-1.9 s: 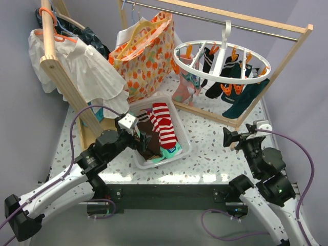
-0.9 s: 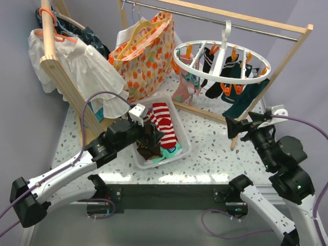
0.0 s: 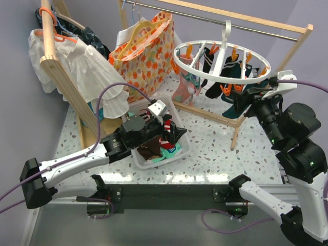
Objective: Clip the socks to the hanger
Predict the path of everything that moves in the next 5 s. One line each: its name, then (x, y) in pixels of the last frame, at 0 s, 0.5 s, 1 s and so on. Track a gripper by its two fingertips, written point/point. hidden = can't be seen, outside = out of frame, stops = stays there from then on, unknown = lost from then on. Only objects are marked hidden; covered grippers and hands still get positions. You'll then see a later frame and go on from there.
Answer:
robot's left gripper: (172, 117)/(186, 129) (175, 116)/(189, 129) (178, 113)/(192, 126) (184, 110)/(197, 126) (205, 107)/(217, 126) (220, 95)/(230, 108) (225, 90)/(232, 100) (228, 92)/(233, 98) (229, 93)/(232, 96) stops
robot's right gripper: (233, 90)/(251, 87) (236, 87)/(251, 84) (238, 82)/(247, 81) (241, 84)/(242, 84) (239, 88)/(239, 88) (236, 89)/(237, 89) (235, 90)/(235, 90) (234, 90)/(234, 90) (227, 96)/(238, 93) (226, 94)/(238, 92) (224, 89)/(236, 87)

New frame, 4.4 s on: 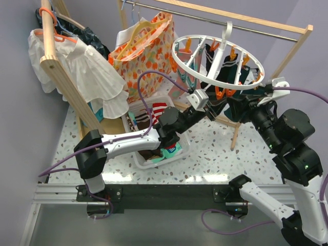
red and white striped sock: (165, 126) (165, 126) (165, 126) (165, 126) (165, 126) (165, 127) (164, 132) (166, 137) (166, 137) (166, 137) (164, 122)
red and white striped sock: (155, 125) (155, 125) (155, 125) (155, 125) (155, 125) (155, 126) (153, 133) (154, 137) stops
white plastic basket: (156, 132) (156, 132) (156, 132) (156, 132) (156, 132) (156, 133) (155, 138) (157, 145) stops
robot's left gripper: (229, 93)/(232, 96) (229, 93)/(232, 96) (228, 92)/(231, 96) (219, 96)/(228, 105) (182, 116)/(196, 124) (146, 128)/(160, 130) (145, 153)/(156, 155) (145, 130)/(159, 132) (156, 118)/(165, 119) (162, 119)/(162, 119) (160, 113)/(160, 113)
robot's right gripper: (228, 96)/(239, 94) (224, 90)/(236, 87) (225, 87)/(232, 85) (227, 87)/(231, 86) (228, 87)/(233, 87) (227, 91)/(231, 90) stops

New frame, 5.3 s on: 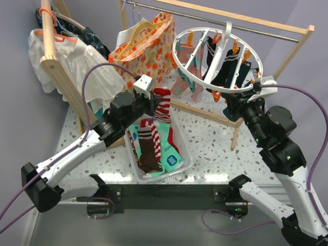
red and white striped sock: (162, 106) (189, 122) (208, 117) (213, 116) (213, 117) (215, 118) (213, 120) (213, 117) stops
robot's left gripper: (161, 98)/(161, 98) (189, 107)/(189, 107) (208, 108)/(208, 108) (213, 106)/(213, 106) (215, 104)/(215, 104) (216, 106)/(216, 106) (215, 110)/(215, 110) (215, 107)/(215, 107) stops
robot's right gripper: (227, 93)/(231, 92) (226, 90)/(231, 89) (222, 92)/(227, 90) (219, 93)/(223, 91) stops

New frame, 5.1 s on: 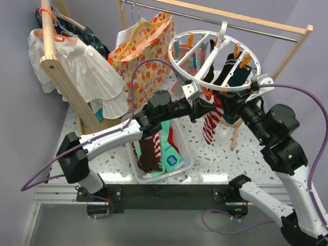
red and white striped sock: (213, 118) (213, 116) (213, 114) (212, 114) (214, 112) (221, 106) (229, 106) (231, 108) (229, 111) (229, 109) (229, 107)
robot's left gripper: (215, 107)/(215, 107) (217, 104)/(217, 104) (217, 103)/(217, 103) (218, 102)/(218, 102) (205, 101)/(212, 113) (206, 89)/(214, 104) (212, 87)/(219, 102) (211, 87)/(219, 101) (211, 87)/(219, 100) (210, 86)/(218, 100) (208, 91)/(216, 105)
robot's right gripper: (218, 93)/(222, 92) (218, 93)/(222, 92) (218, 93)/(221, 92) (215, 96)/(224, 92) (218, 97)/(230, 93) (224, 97)/(237, 94) (228, 100)/(242, 97) (233, 100)/(244, 96) (216, 90)/(225, 87) (224, 86)/(231, 84) (227, 86)/(230, 85)

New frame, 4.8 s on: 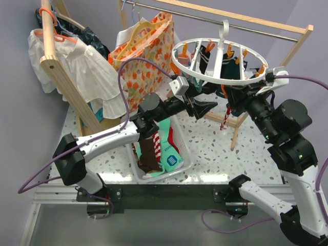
robot's left gripper: (209, 89)/(217, 102) (210, 99)/(218, 113) (214, 98)/(223, 111) (219, 91)/(224, 97) (220, 93)/(223, 96) (220, 93)/(222, 96) (220, 93)/(223, 96) (211, 94)/(218, 102) (178, 108)/(189, 114) (153, 120)/(160, 121) (155, 132)/(155, 132)
robot's right gripper: (225, 85)/(231, 84) (226, 87)/(227, 87) (226, 88)/(226, 88) (225, 89)/(225, 89) (223, 92)/(231, 90) (218, 93)/(231, 89) (215, 90)/(222, 88) (217, 89)/(219, 88) (218, 90)/(220, 89) stops

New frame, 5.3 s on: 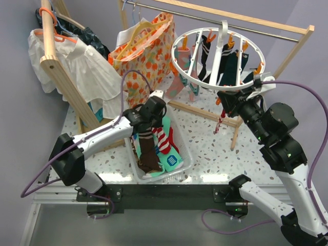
red and white striped sock: (161, 136) (169, 148) (168, 150) (168, 150) (168, 150) (168, 140) (178, 127) (194, 116) (198, 114) stops
robot's left gripper: (160, 122)/(160, 122) (169, 142)/(176, 146) (161, 126)/(170, 127) (167, 135)/(173, 137) (169, 139)/(169, 139) (168, 121)/(168, 121) (177, 107)/(177, 107) (197, 104)/(197, 104) (200, 101)/(200, 101) (204, 100)/(204, 100) (204, 102)/(204, 102)
robot's right gripper: (219, 91)/(222, 91) (220, 91)/(222, 91) (220, 91)/(222, 91) (220, 91)/(222, 91) (220, 91)/(223, 91) (220, 91)/(223, 91) (218, 92)/(220, 91) (215, 92)/(217, 91) (213, 92)/(215, 91) stops

